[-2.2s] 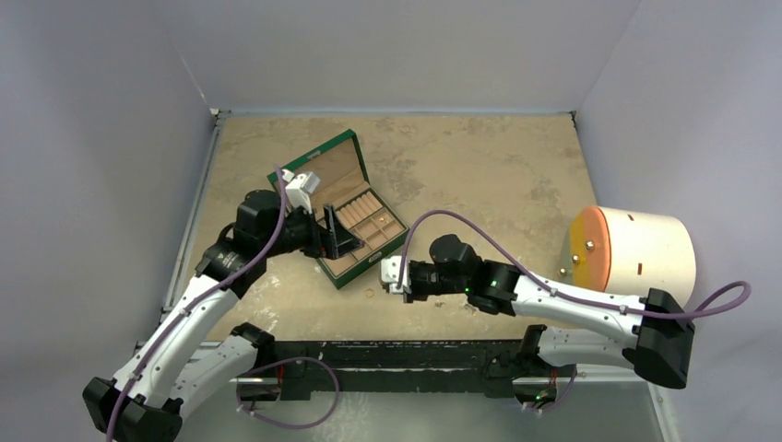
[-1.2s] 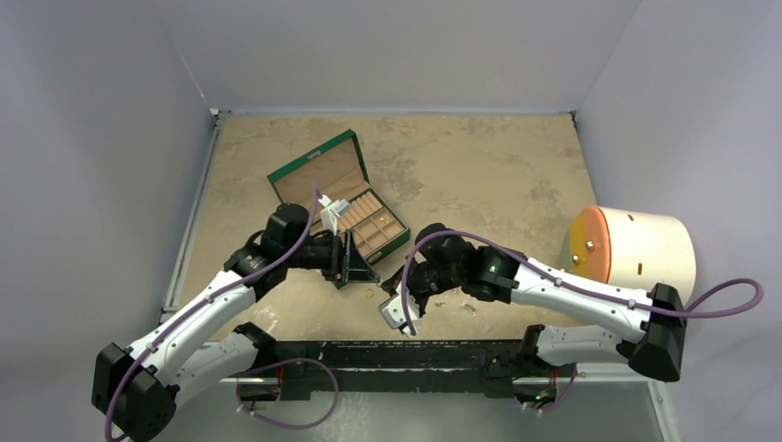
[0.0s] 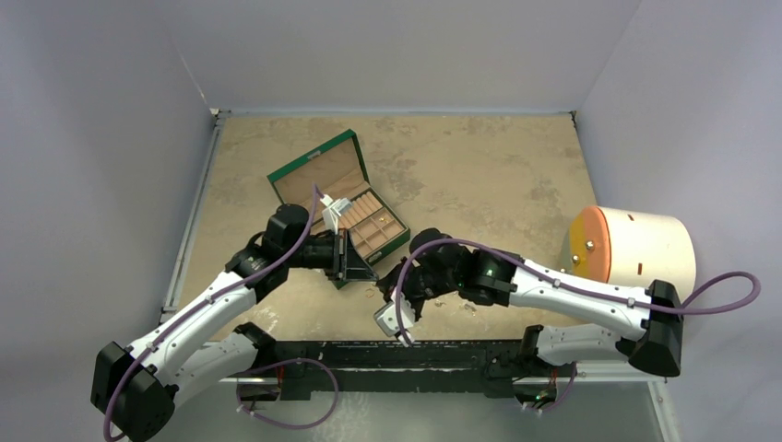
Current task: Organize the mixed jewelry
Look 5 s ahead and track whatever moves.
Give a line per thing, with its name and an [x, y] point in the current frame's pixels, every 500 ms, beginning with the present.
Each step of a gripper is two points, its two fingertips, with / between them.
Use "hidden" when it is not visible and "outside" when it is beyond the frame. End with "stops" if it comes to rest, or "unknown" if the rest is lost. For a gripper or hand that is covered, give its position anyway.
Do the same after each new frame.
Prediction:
gold ring: [376, 281] [378, 260] [380, 252] [379, 253] [377, 253] [376, 254] [376, 254] [375, 251] [375, 233] [368, 203] hidden
robot's left gripper: [377, 277]/[378, 277] [378, 254]/[379, 254] [378, 245]/[378, 245] [377, 246]/[377, 245] [376, 247]/[376, 246] [376, 247]/[376, 247] [375, 249]/[375, 248] [373, 252]/[373, 246] [336, 224]/[350, 224] [277, 200]/[298, 197] [269, 201]/[291, 197]
robot's right gripper: [378, 289]/[376, 286] [387, 276]/[385, 269] [383, 264]/[382, 256] [381, 259]/[380, 251] [379, 259]/[378, 253] [377, 259]/[376, 255] [376, 257]/[376, 256] [377, 254]/[377, 252] [378, 229]/[378, 227] [362, 199]/[363, 198] [364, 210]/[365, 209]

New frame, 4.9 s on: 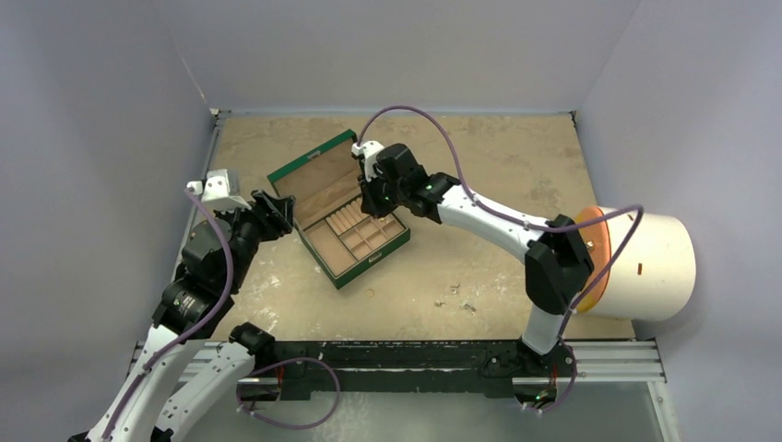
robot's right gripper: [364, 208]/[365, 207] [362, 207]/[363, 206] [365, 209]/[366, 208] [362, 208]/[365, 207] [365, 205]/[375, 201] [398, 210]/[410, 205] [400, 251]/[411, 245] [371, 285]/[379, 280] [367, 288]/[372, 283] stops

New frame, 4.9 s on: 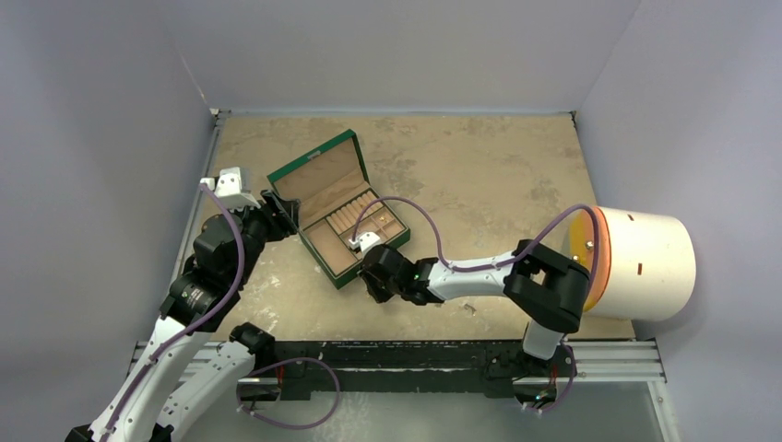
robot's left gripper: [275, 202]/[297, 199] [275, 202]/[297, 200] [284, 207]/[306, 205] [318, 229]/[335, 228] [351, 260]/[360, 253] [362, 257]/[366, 252] [364, 255]/[367, 251] stops
robot's right gripper: [369, 291]/[372, 288] [369, 289]/[369, 289] [385, 294]/[385, 294] [395, 292]/[395, 292] [397, 271]/[397, 271] [382, 249]/[382, 249] [378, 248]/[378, 248] [373, 246]/[373, 246] [372, 249]/[372, 249] [371, 250]/[372, 250] [390, 238]/[397, 236]

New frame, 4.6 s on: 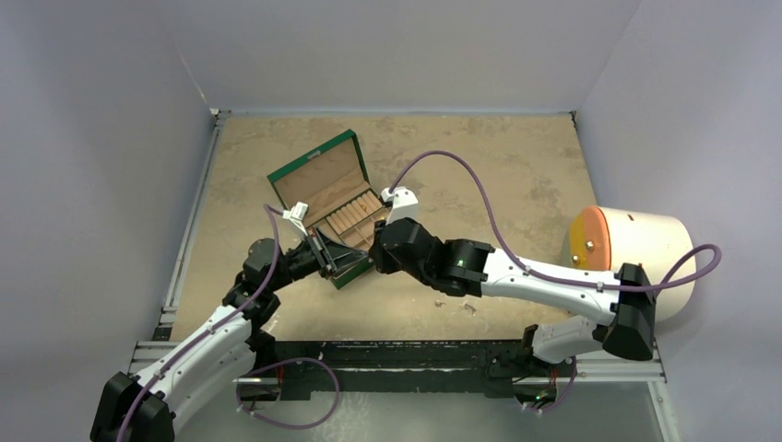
thin gold ring: [369, 254] [370, 255] [371, 257] [371, 258] [371, 258] [372, 256] [374, 247] [378, 204] hidden hidden hidden
robot's left gripper: [366, 253]/[367, 253] [368, 253]/[368, 253] [370, 259]/[370, 258] [370, 258]/[370, 258] [370, 258]/[370, 258] [369, 258]/[369, 258] [360, 244]/[365, 248] [315, 220]/[332, 223] [279, 213]/[300, 212] stops
robot's right gripper: [371, 250]/[375, 249] [392, 236]/[400, 233] [379, 253]/[383, 249] [373, 258]/[376, 254] [373, 256]/[374, 255] [373, 255]/[373, 255] [378, 239]/[378, 239] [380, 199]/[380, 199] [368, 200]/[368, 200] [362, 206]/[362, 206] [356, 207]/[356, 207]

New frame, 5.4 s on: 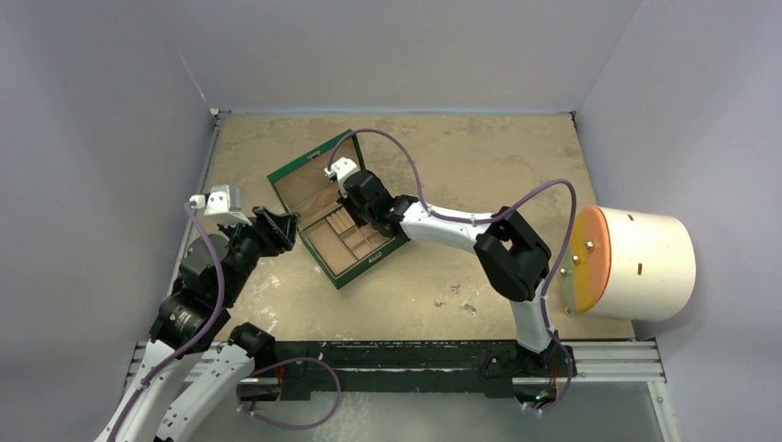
robot's right gripper: [354, 208]/[354, 208] [352, 210]/[352, 210] [352, 213]/[352, 213] [352, 214]/[356, 211] [385, 219]/[394, 213] [431, 269]/[442, 266] [437, 293]/[446, 292] [433, 300]/[440, 299] [436, 303]/[439, 302] [437, 296]/[437, 296] [425, 268]/[425, 268]

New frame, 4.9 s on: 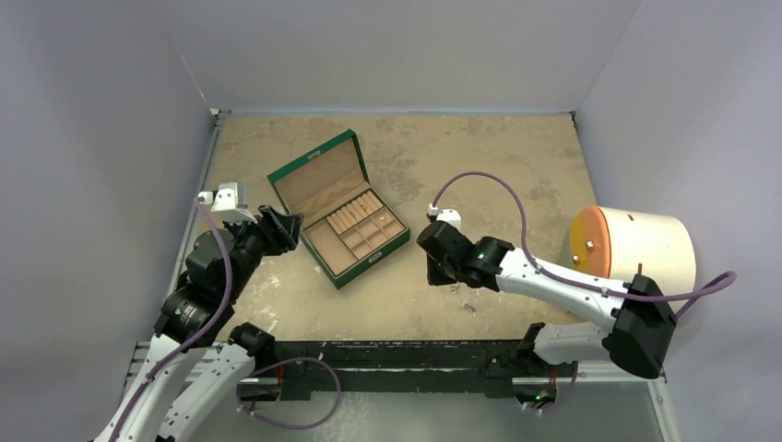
robot's right gripper: [430, 275]/[431, 275] [403, 245]/[403, 245] [376, 222]/[377, 222] [367, 225]/[367, 225] [369, 224]/[373, 222] [385, 221]/[391, 220] [439, 262]/[445, 262] [458, 287]/[465, 288] [451, 286]/[458, 287] stops

